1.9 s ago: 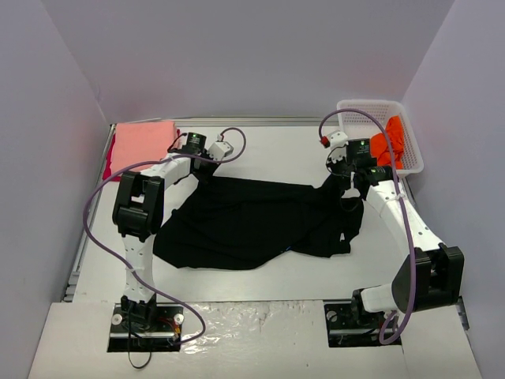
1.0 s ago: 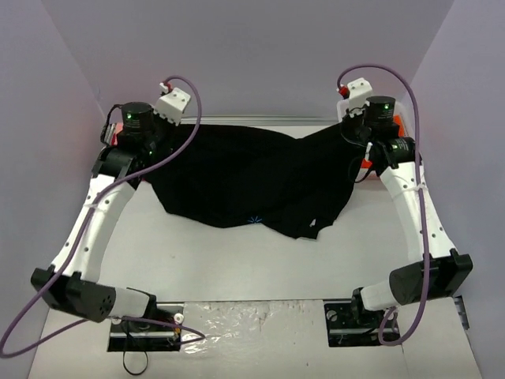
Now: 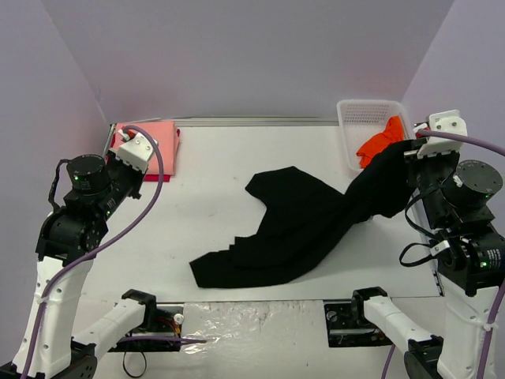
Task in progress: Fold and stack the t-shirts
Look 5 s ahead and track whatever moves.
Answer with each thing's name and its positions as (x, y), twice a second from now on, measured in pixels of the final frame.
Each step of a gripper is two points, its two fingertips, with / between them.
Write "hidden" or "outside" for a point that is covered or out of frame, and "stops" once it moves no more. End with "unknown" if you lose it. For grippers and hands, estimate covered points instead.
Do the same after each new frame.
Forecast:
black t-shirt with blue star: (308, 223) (307, 234) (307, 238) (307, 238) (307, 238) (307, 238) (307, 238) (307, 238) (304, 236) (298, 234) (286, 218)
left gripper: (133, 195)/(140, 197) (171, 221)/(190, 208) (208, 252)/(237, 240) (233, 257)/(255, 252) (250, 261)/(266, 260) (252, 263)/(263, 263) (254, 265)/(260, 265) (253, 262)/(258, 263) (244, 230)/(248, 232) (232, 221)/(236, 222) (207, 190)/(211, 191)
right gripper: (406, 158)/(409, 156) (374, 189)/(378, 187) (362, 196)/(366, 194) (361, 197)/(365, 195) (360, 197)/(364, 196) (359, 197)/(363, 196) (359, 197)/(362, 196) (358, 197)/(362, 196) (358, 197)/(362, 196) (357, 194)/(361, 192) (361, 173)/(365, 171)

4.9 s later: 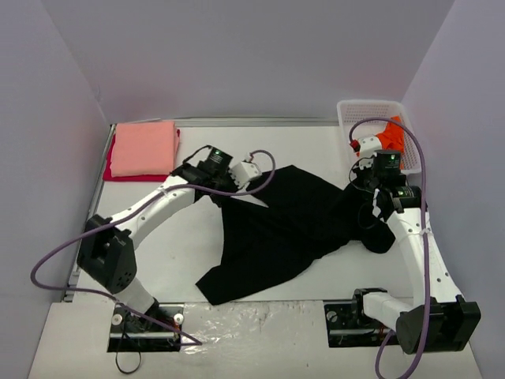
black t-shirt with blue star: (292, 231) (271, 184) (268, 175) (268, 171) (269, 157) (275, 158) (291, 171) (271, 191) (262, 204) stops
left gripper: (219, 201)/(223, 203) (175, 158)/(179, 160) (158, 158)/(162, 160) (153, 158)/(157, 160) (155, 139)/(159, 140) (149, 146)/(153, 148) (144, 158)/(148, 160) (164, 148)/(168, 149) (183, 163)/(194, 161) (177, 200)/(193, 194) (179, 205)/(197, 199)
right gripper: (357, 186)/(361, 185) (371, 136)/(375, 134) (385, 131)/(389, 129) (390, 126)/(394, 124) (384, 90)/(388, 88) (402, 103)/(406, 102) (436, 120)/(440, 119) (360, 108)/(364, 107) (305, 125)/(315, 123) (316, 157)/(331, 154) (318, 176)/(334, 172)

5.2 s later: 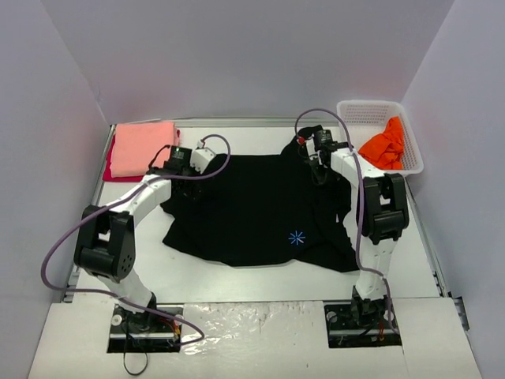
black t-shirt with blue star: (262, 205) (262, 205) (262, 203) (264, 195) (265, 189) stops
left gripper: (182, 199)/(200, 193) (192, 193)/(208, 188) (199, 186)/(205, 186) (204, 171)/(208, 172) (201, 170)/(207, 170) (188, 198)/(200, 194) (176, 227)/(194, 218) (170, 251)/(192, 239) (174, 249)/(195, 238) (171, 238)/(184, 234) (175, 245)/(183, 242)
right gripper: (314, 181)/(331, 176) (313, 180)/(329, 176) (317, 175)/(322, 173) (316, 165)/(321, 163) (315, 162)/(321, 160) (322, 177)/(331, 173) (328, 191)/(341, 187) (332, 201)/(347, 196) (331, 204)/(347, 199) stops

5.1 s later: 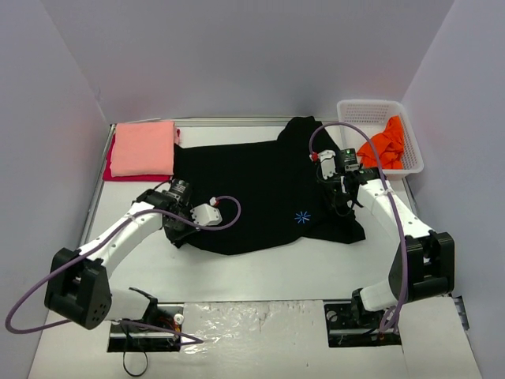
left gripper: (176, 246)/(183, 243) (176, 239)/(195, 227) (177, 216)/(198, 205) (175, 222)/(199, 210) (174, 233)/(199, 220) (176, 238)/(202, 223) (180, 234)/(204, 218) (181, 229)/(198, 219) (180, 227)/(185, 224) (174, 225)/(178, 224) (168, 223)/(173, 222)

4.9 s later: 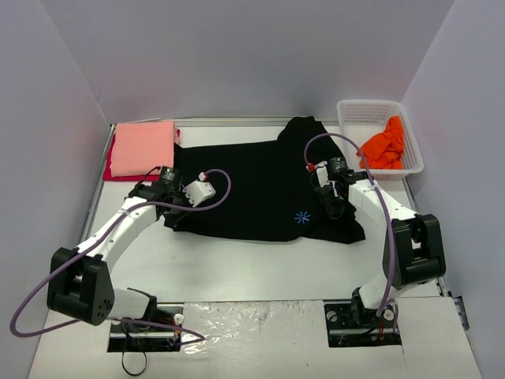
black t-shirt with blue star: (266, 188) (265, 185) (264, 184) (264, 185) (264, 185) (267, 180) (269, 175) (265, 176) (263, 177) stops
left gripper: (170, 224)/(174, 223) (165, 219)/(169, 218) (163, 217)/(167, 217) (164, 221)/(168, 221) (164, 222)/(168, 221) (163, 218)/(166, 217) (160, 211)/(164, 210) (162, 206)/(166, 205) (164, 205)/(169, 204) stops
right gripper: (328, 216)/(348, 209) (330, 217)/(353, 209) (331, 221)/(357, 210) (336, 229)/(352, 220) (341, 227)/(347, 223) (351, 201)/(355, 199) (360, 166)/(364, 164) (350, 159)/(354, 158) (342, 163)/(345, 162) (333, 167)/(337, 166) (331, 172)/(336, 170)

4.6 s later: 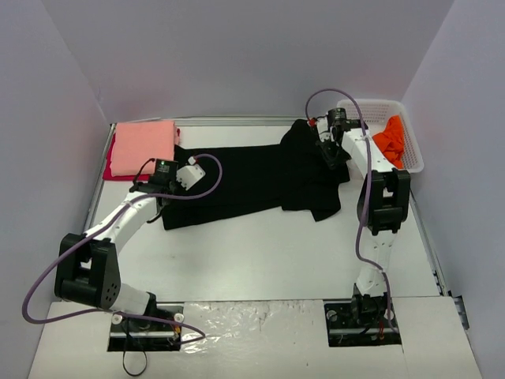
left gripper: (167, 204)/(172, 203) (168, 206)/(172, 206) (168, 209)/(173, 208) (168, 209)/(172, 208) (167, 206)/(171, 205) (164, 200)/(169, 199) (161, 195)/(166, 194) (160, 194)/(165, 193) stops
right gripper: (331, 168)/(335, 167) (331, 173)/(336, 171) (331, 179)/(336, 176) (331, 182)/(338, 179) (332, 185)/(342, 179) (334, 190)/(350, 180) (332, 212)/(352, 196) (318, 225)/(339, 207) (309, 226)/(321, 216) (311, 220)/(318, 215) (316, 214)/(320, 212)

